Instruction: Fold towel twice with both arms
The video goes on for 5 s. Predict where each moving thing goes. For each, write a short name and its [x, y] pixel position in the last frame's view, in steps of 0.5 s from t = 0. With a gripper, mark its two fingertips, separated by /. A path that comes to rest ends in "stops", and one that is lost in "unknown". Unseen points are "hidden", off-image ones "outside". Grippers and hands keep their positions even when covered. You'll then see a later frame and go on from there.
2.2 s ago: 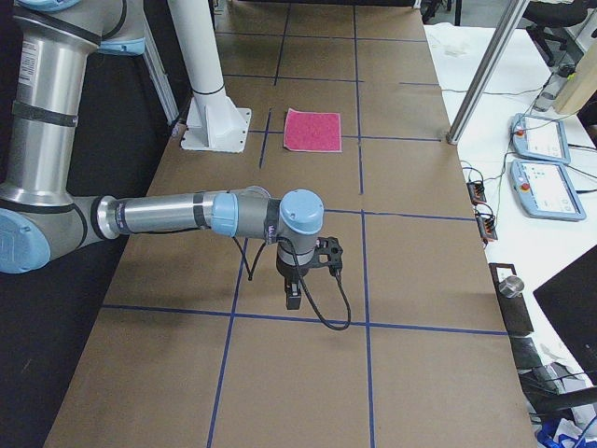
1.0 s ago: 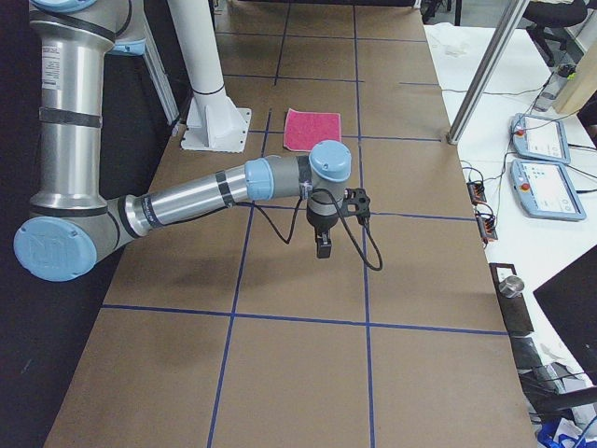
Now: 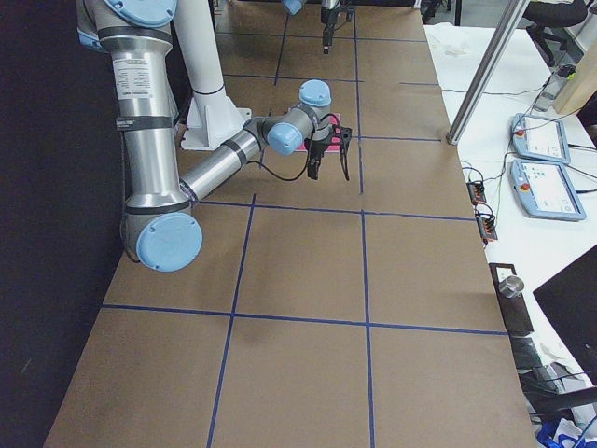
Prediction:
robot's left gripper: [329, 47]/[326, 54] [307, 72]/[308, 81] [289, 89]/[292, 98] [284, 102]/[289, 109] [288, 107]/[292, 113] [289, 111]/[293, 116] stops
robot's right gripper: [320, 158]/[315, 179] [305, 136]/[295, 154] [297, 131]/[286, 144] [295, 130]/[284, 142] [295, 130]/[283, 142] [295, 130]/[284, 142] [294, 132]/[283, 143] [295, 136]/[285, 145] [293, 141]/[284, 147] [291, 145]/[284, 151] [286, 148]/[286, 148]

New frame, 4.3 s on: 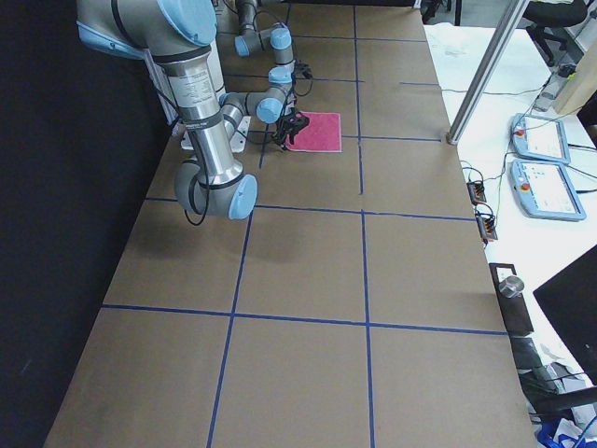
robot's left gripper: [292, 112]/[292, 112] [292, 112]/[292, 112] [293, 110]/[293, 111] [297, 101]/[297, 101] [305, 103]/[305, 103] [315, 109]/[315, 109] [322, 112]/[322, 112] [340, 105]/[344, 112] [333, 100]/[338, 110] [319, 106]/[322, 115] [311, 115]/[313, 120]
robot's right gripper: [292, 144]/[284, 150] [288, 148]/[286, 149] [286, 142]/[286, 142] [285, 130]/[285, 130] [292, 136]/[292, 136] [306, 143]/[306, 143] [319, 145]/[319, 145] [335, 146]/[327, 152] [343, 140]/[332, 152] [340, 144]/[331, 160] [338, 145]/[330, 161]

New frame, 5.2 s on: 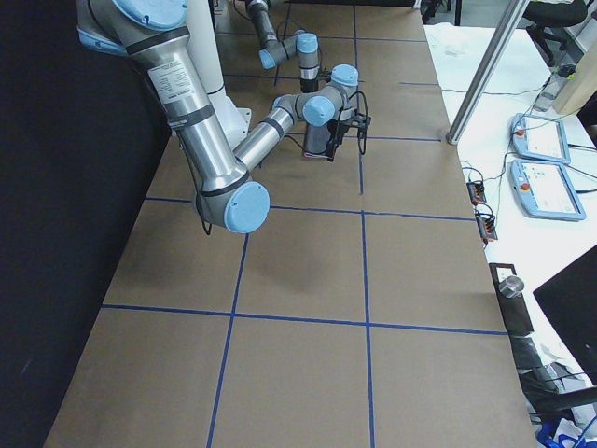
pink and grey towel: [320, 136] [320, 137] [319, 137] [320, 139] [322, 144] [324, 147] stops
robot's left gripper: [310, 115]/[313, 121] [310, 117]/[311, 120] [310, 118]/[310, 118] [312, 124]/[312, 124] [318, 143]/[318, 144] [320, 151]/[321, 153] [327, 133]/[331, 144] [344, 87]/[342, 98] [357, 38]/[351, 47] [348, 5]/[343, 13] outside/[328, 3]
robot's right gripper: [338, 145]/[330, 160] [338, 145]/[331, 161] [337, 147]/[329, 163] [334, 157]/[328, 174] [336, 171]/[331, 190] [337, 175]/[332, 193] [340, 175]/[336, 194] [339, 202]/[341, 225] [318, 256]/[324, 284] [292, 287]/[296, 319] [294, 287]/[296, 320]

